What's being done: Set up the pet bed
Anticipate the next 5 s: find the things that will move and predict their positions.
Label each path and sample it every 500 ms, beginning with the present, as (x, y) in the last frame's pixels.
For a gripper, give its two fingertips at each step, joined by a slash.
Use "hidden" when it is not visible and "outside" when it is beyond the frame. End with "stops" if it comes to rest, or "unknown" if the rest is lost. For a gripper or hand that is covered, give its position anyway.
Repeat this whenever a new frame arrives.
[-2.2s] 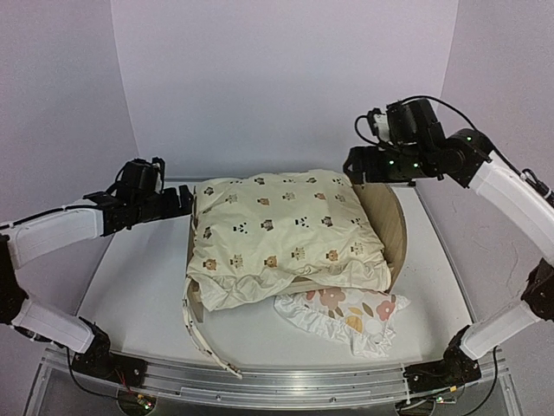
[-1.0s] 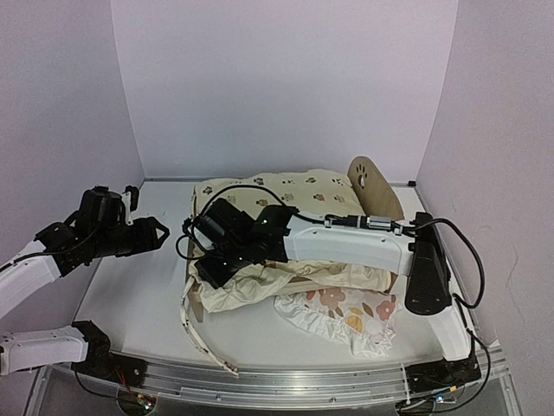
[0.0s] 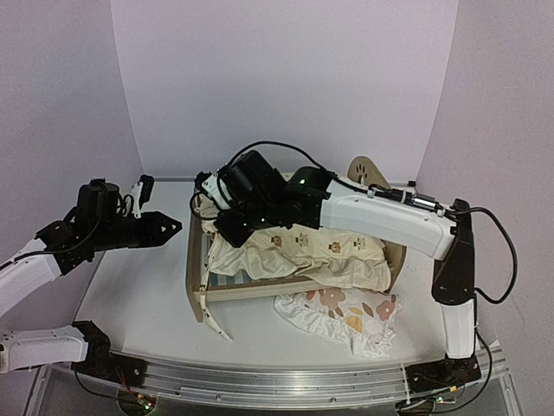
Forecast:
robot's left gripper: (172, 228)/(181, 226) (195, 228)/(200, 229) (214, 248)/(221, 251) (220, 258)/(229, 261) (220, 245)/(220, 245) (200, 220)/(200, 220) (192, 215)/(192, 215) (191, 218)/(193, 218) (195, 255)/(199, 256) (182, 254)/(205, 254) (182, 265)/(201, 266)
robot's right gripper: (223, 223)/(223, 222) (245, 194)/(245, 194) (247, 198)/(247, 198) (248, 197)/(248, 197) (248, 200)/(248, 200) (247, 206)/(247, 206) (246, 207)/(246, 207) (245, 208)/(245, 208) (244, 217)/(245, 217) (236, 243)/(236, 243) (227, 255)/(246, 238)

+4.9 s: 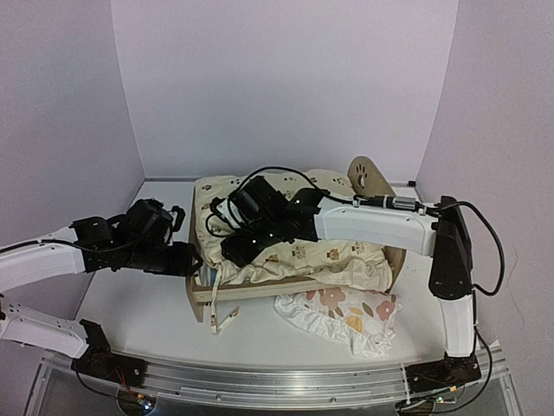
cream bear-print cushion with ties: (289, 230) (288, 230) (288, 230) (288, 230) (288, 230) (288, 229) (288, 227) (288, 224) (289, 217) stops
wooden pet bed frame: (298, 240) (298, 240) (298, 240) (298, 240) (298, 240) (298, 239) (297, 236) (297, 233) (297, 226) stops
robot's left gripper: (180, 263)/(201, 263) (186, 270)/(202, 271) (184, 268)/(200, 269) (179, 266)/(195, 266) (179, 266)/(194, 266) (179, 266)/(194, 266) (189, 259)/(192, 259) (188, 247)/(190, 247) (193, 227)/(195, 227) (182, 237)/(199, 236) (180, 259)/(195, 259)
robot's right gripper: (226, 254)/(243, 239) (239, 295)/(254, 267) (228, 343)/(236, 326) (214, 317)/(225, 306) (212, 307)/(225, 297) (214, 303)/(219, 299) (217, 329)/(217, 329) (214, 343)/(214, 343) (211, 325)/(211, 325) (221, 328)/(223, 327) (216, 334)/(228, 324)

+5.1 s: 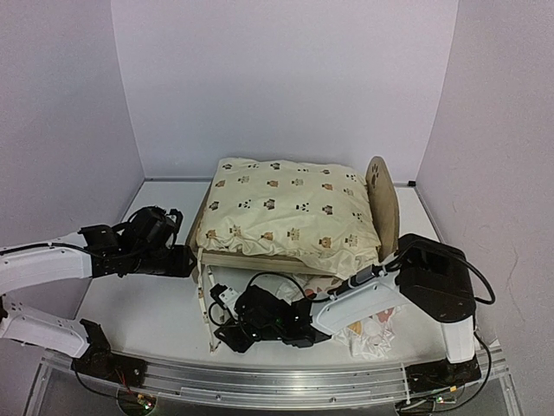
robot's left gripper: (180, 262)/(195, 262) (173, 267)/(189, 267) (172, 267)/(187, 267) (172, 267)/(186, 267) (184, 275)/(196, 276) (192, 287)/(205, 290) (202, 310)/(214, 314) (220, 334)/(234, 341) (228, 341)/(232, 343) (219, 325)/(219, 325) (212, 318)/(212, 318)
robot's right gripper: (216, 333)/(228, 323) (192, 321)/(205, 310) (201, 328)/(212, 319) (203, 326)/(203, 326) (215, 304)/(215, 304) (231, 321)/(232, 320) (247, 326)/(256, 313) (266, 323)/(278, 309) (266, 322)/(278, 309) (255, 323)/(266, 312) (244, 321)/(256, 308)

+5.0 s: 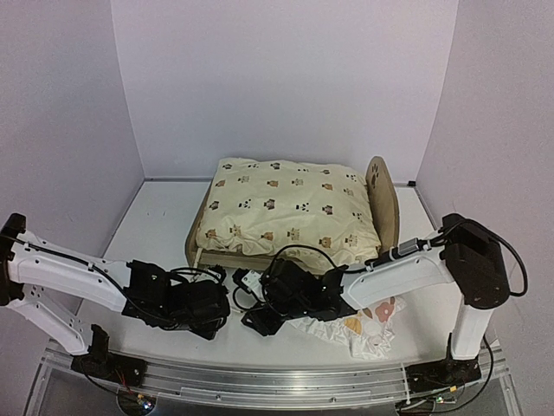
robot's left gripper: (212, 317)/(212, 317) (213, 316)/(213, 316) (210, 305)/(210, 305) (204, 292)/(204, 292) (206, 289)/(206, 289) (206, 288)/(206, 288) (205, 286)/(205, 286) (191, 276)/(214, 281) (182, 271)/(197, 271) (195, 267)/(205, 267) (202, 268)/(202, 268)
robot's right gripper: (243, 322)/(256, 308) (239, 318)/(243, 313) (255, 310)/(255, 310) (257, 311)/(264, 302) (236, 305)/(246, 289) (216, 295)/(226, 280) (214, 290)/(219, 282) (216, 280)/(216, 280) (222, 280)/(222, 280) stops

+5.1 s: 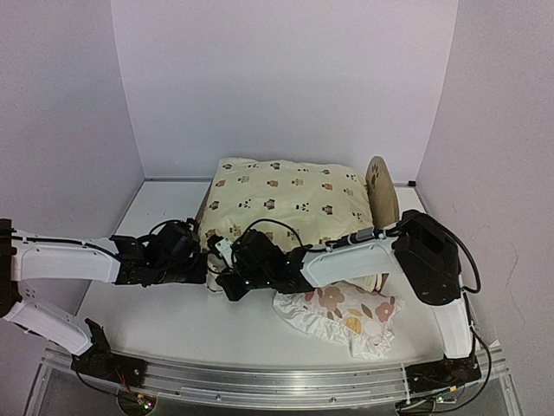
robot's left gripper: (203, 267)/(203, 267) (199, 267)/(199, 267) (199, 268)/(201, 268) (189, 266)/(205, 266) (175, 257)/(189, 256) (174, 257)/(184, 255) (182, 257)/(190, 255) (183, 264)/(191, 262) (191, 262)/(197, 261) (193, 262)/(193, 262) (185, 261)/(185, 261)
robot's right gripper: (219, 281)/(219, 281) (214, 283)/(214, 283) (209, 285)/(209, 285) (202, 280)/(202, 280) (205, 285)/(205, 285) (202, 283)/(202, 283) (203, 285)/(203, 285) (202, 283)/(202, 283) (202, 283)/(202, 283) (203, 287)/(208, 281) (218, 289)/(226, 278)

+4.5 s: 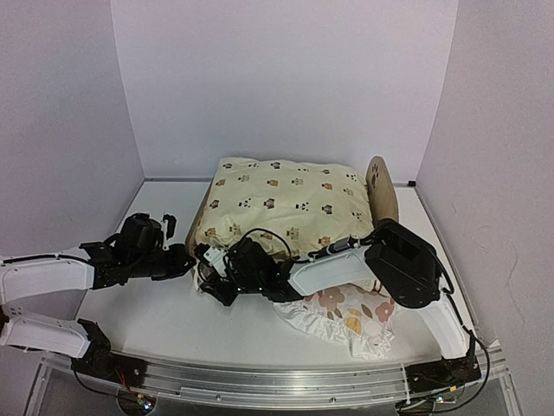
robot's left gripper: (193, 262)/(193, 262) (185, 261)/(185, 261) (170, 254)/(170, 254) (168, 247)/(168, 247) (167, 246)/(167, 246) (167, 245)/(167, 245) (167, 243)/(167, 243) (166, 242)/(166, 242) (173, 237)/(173, 237) (160, 231)/(160, 231) (157, 231)/(157, 231)
robot's right gripper: (203, 287)/(208, 281) (218, 289)/(226, 278) (213, 291)/(220, 277) (208, 293)/(213, 276) (203, 284)/(209, 267) (204, 277)/(208, 266) (205, 272)/(206, 271) (213, 276)/(213, 276) (228, 285)/(228, 285) (208, 286)/(217, 268) (199, 282)/(208, 264)

